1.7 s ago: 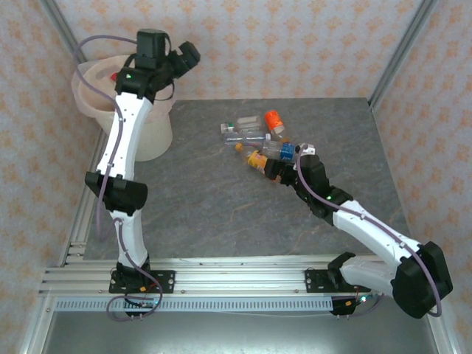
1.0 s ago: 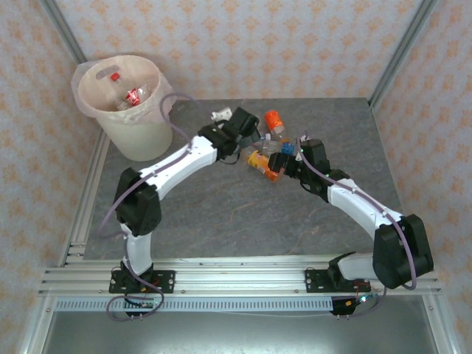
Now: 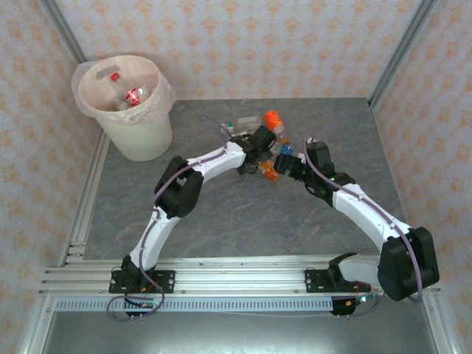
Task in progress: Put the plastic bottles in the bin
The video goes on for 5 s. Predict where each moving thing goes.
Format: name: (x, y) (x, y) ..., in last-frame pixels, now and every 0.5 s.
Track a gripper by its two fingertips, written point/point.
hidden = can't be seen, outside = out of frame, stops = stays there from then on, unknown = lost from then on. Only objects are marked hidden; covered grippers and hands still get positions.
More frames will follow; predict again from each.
orange soda bottle with yellow label: (259, 162) (255, 163) (251, 165) (247, 160) (237, 143) (202, 114) (161, 89) (127, 69) (124, 84) (128, 93) (131, 92)
robot's left gripper: (244, 165)/(262, 154) (241, 166)/(258, 158) (242, 165)/(254, 160) (237, 165)/(249, 160) (233, 140)/(246, 139) (202, 109)/(217, 108) (122, 77)/(138, 72) (102, 57)/(118, 54) (105, 61)/(123, 60) (107, 68)/(133, 65) (120, 72)/(147, 64)
robot's right gripper: (280, 161)/(303, 168) (280, 162)/(303, 169) (278, 163)/(301, 171) (281, 158)/(302, 166) (268, 158)/(287, 164) (268, 151)/(287, 154) (267, 152)/(286, 156) (267, 152)/(285, 156) (267, 153)/(285, 158) (267, 152)/(285, 157) (271, 153)/(292, 159)

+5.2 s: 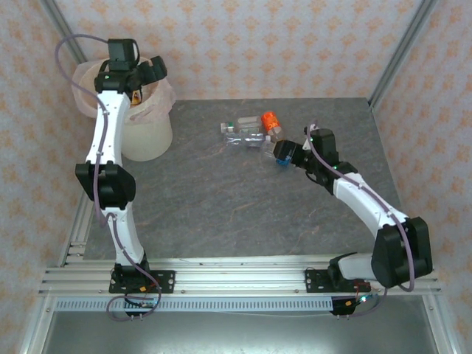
water bottle with blue label: (280, 154) (280, 154) (280, 154) (279, 155) (276, 156) (269, 156) (264, 154) (262, 153) (250, 156) (235, 138) (168, 72)
robot's left gripper: (132, 76)/(158, 67) (167, 73)/(194, 65) (194, 102)/(218, 90) (212, 119)/(234, 107) (219, 133)/(240, 119) (247, 146)/(264, 134) (253, 148)/(267, 140) (255, 147)/(266, 140) (241, 148)/(253, 142) (224, 133)/(238, 128) (148, 52)/(166, 44)
robot's right gripper: (278, 147)/(300, 154) (282, 152)/(306, 155) (278, 155)/(299, 147) (279, 169)/(295, 156) (279, 169)/(288, 161) (268, 168)/(279, 164) (259, 169)/(269, 166) (254, 170)/(276, 162) (268, 169)/(293, 164) (275, 160)/(301, 161) (276, 149)/(301, 152)

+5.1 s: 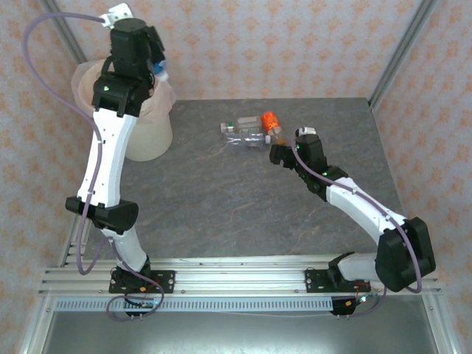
water bottle with blue label: (152, 57) (136, 74) (119, 91) (111, 100) hidden hidden hidden hidden (110, 100) stops
robot's left gripper: (127, 42)/(146, 34) (72, 62)/(90, 54) (68, 74)/(95, 56) (98, 78)/(122, 59) (109, 86)/(130, 66) (126, 91)/(144, 71) (151, 73)/(172, 56) (193, 111)/(216, 100) (191, 117)/(215, 105) (192, 122)/(215, 110) (221, 129)/(243, 120)
robot's right gripper: (277, 148)/(302, 151) (280, 147)/(305, 151) (281, 150)/(307, 154) (283, 148)/(308, 154) (283, 148)/(308, 154) (282, 150)/(307, 156) (284, 137)/(306, 145) (277, 130)/(295, 132) (277, 142)/(290, 140) (275, 144)/(285, 143) (282, 147)/(290, 146)

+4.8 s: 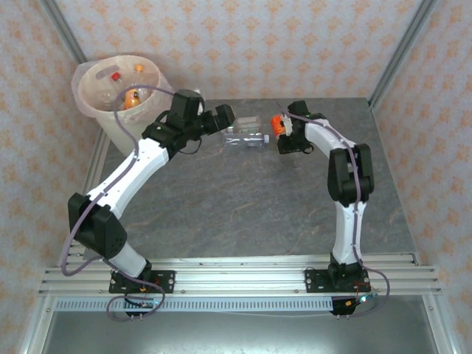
bottle with orange label and gold cap: (281, 131) (265, 133) (251, 140) (251, 141) (237, 131) (187, 79) (151, 64) (122, 61) (102, 64) (116, 84) hidden
robot's left gripper: (206, 124)/(230, 114) (233, 125)/(253, 117) (236, 130)/(256, 120) (243, 132)/(256, 126) (232, 125)/(244, 120) (173, 64)/(190, 59) (105, 43)/(126, 38) (75, 46)/(94, 42) (81, 60)/(107, 56) (100, 60)/(127, 51) (136, 55)/(164, 45)
robot's right gripper: (282, 150)/(290, 149) (266, 155)/(272, 154) (252, 160)/(257, 158) (250, 161)/(255, 159) (251, 156)/(265, 151) (272, 139)/(296, 138) (284, 142)/(310, 144) (289, 143)/(316, 146) (291, 143)/(318, 147) (291, 144)/(318, 148) (294, 145)/(320, 151)

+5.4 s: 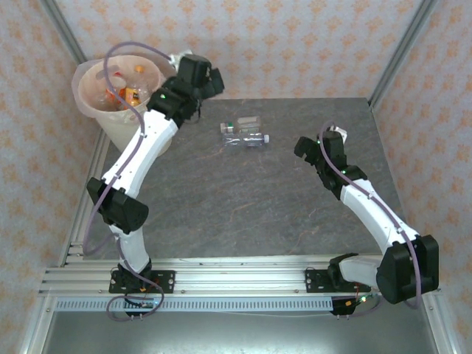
slim clear bottle with pink label: (246, 139) (246, 139) (246, 139) (244, 145) (243, 145) (241, 149) (239, 147) (231, 130) (198, 106) (141, 92) (121, 97)
robot's left gripper: (182, 87)/(211, 77) (224, 134)/(245, 117) (230, 148)/(242, 129) (227, 152)/(234, 136) (226, 147)/(235, 135) (226, 146)/(236, 137) (223, 144)/(234, 137) (218, 120)/(230, 112) (174, 88)/(190, 80) (103, 69)/(121, 59) (77, 69)/(93, 58)
robot's right gripper: (304, 143)/(329, 154) (305, 144)/(329, 155) (310, 147)/(335, 158) (311, 150)/(337, 161) (311, 151)/(337, 161) (311, 151)/(337, 161) (311, 149)/(334, 162) (310, 147)/(333, 161) (307, 142)/(329, 155) (302, 140)/(324, 152) (302, 142)/(324, 155)

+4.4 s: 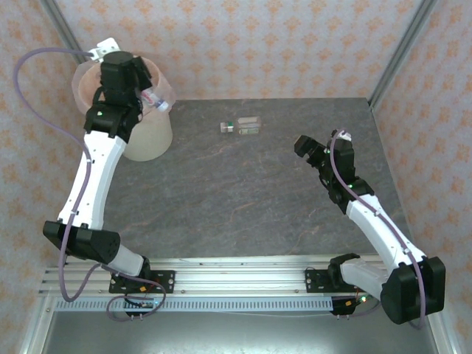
slim clear bottle with pink label: (145, 91) (125, 96) (108, 101) (108, 106) hidden (108, 106) stops
square clear bottle with green neck band: (242, 125) (242, 125) (242, 125) (242, 125) (242, 125) (242, 125) (242, 125) (242, 128) (240, 140) (239, 151) (239, 160)
robot's left gripper: (116, 71)/(134, 62) (75, 67)/(92, 56) (68, 84)/(89, 65) (82, 84)/(102, 61) (143, 75)/(170, 61) (211, 70)/(240, 72) (245, 100)/(268, 109) (239, 110)/(261, 117) (226, 113)/(247, 117) (233, 132)/(253, 139) (231, 154)/(253, 161)
robot's right gripper: (303, 140)/(324, 152) (302, 142)/(324, 154) (303, 144)/(325, 157) (304, 146)/(326, 158) (303, 147)/(325, 159) (303, 145)/(323, 159) (301, 145)/(321, 160) (303, 148)/(323, 162) (303, 148)/(325, 163) (303, 148)/(324, 163) (299, 151)/(319, 166)

